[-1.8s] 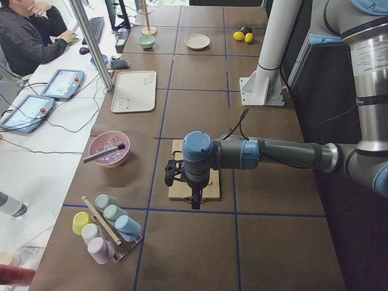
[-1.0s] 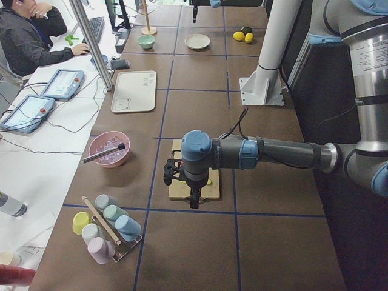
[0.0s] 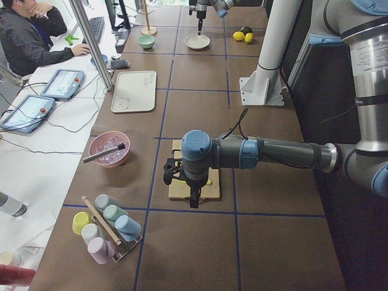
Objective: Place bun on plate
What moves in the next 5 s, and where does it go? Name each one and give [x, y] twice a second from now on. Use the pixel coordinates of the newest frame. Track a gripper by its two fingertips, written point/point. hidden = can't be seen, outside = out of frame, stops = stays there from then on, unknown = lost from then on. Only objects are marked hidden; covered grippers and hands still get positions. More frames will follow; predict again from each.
cream round plate: [197, 41] [197, 41] [191, 45] [185, 50] [179, 56] [185, 80] [187, 85] [190, 89] stops
left gripper: [194, 207]/[195, 203] [195, 207]/[195, 203] [194, 206]/[194, 202] [193, 206]/[193, 201] [193, 205]/[193, 201] [192, 204]/[193, 200] [192, 204]/[193, 200] [192, 204]/[192, 200] [188, 201]/[188, 197] [182, 197]/[183, 193] [177, 193]/[178, 189]
right gripper: [199, 35]/[199, 33] [198, 37]/[198, 35] [193, 41]/[193, 39] [187, 45]/[187, 43] [182, 50]/[182, 48] [188, 72]/[188, 70] [188, 74]/[189, 71] [188, 74]/[189, 71] outside outside outside

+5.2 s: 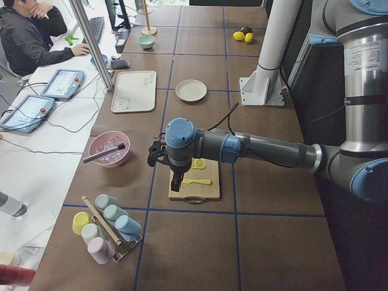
small white bun: hidden hidden hidden [192, 144] [192, 144] [192, 144] [192, 135] [193, 111] [194, 87] [194, 87] [193, 91]
left gripper: [175, 191]/[176, 187] [178, 177]/[179, 174] [181, 163]/[182, 160] [185, 150]/[185, 146] [186, 148]/[186, 144] [186, 147]/[187, 144] [187, 137]/[188, 134] [189, 113]/[189, 110] [190, 89]/[190, 86] stops

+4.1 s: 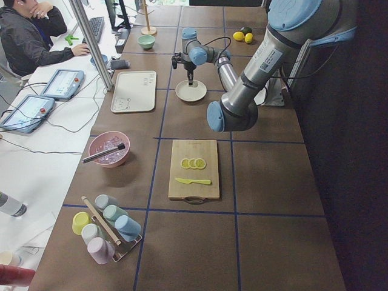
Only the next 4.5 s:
left gripper: [190, 85]/[190, 83] [191, 88]/[191, 86] [191, 90]/[191, 88] [189, 89]/[189, 87] [182, 109]/[182, 105] [172, 140]/[173, 136] [162, 171]/[165, 167] [165, 186]/[167, 182] [171, 198]/[172, 193] [176, 209]/[177, 204]

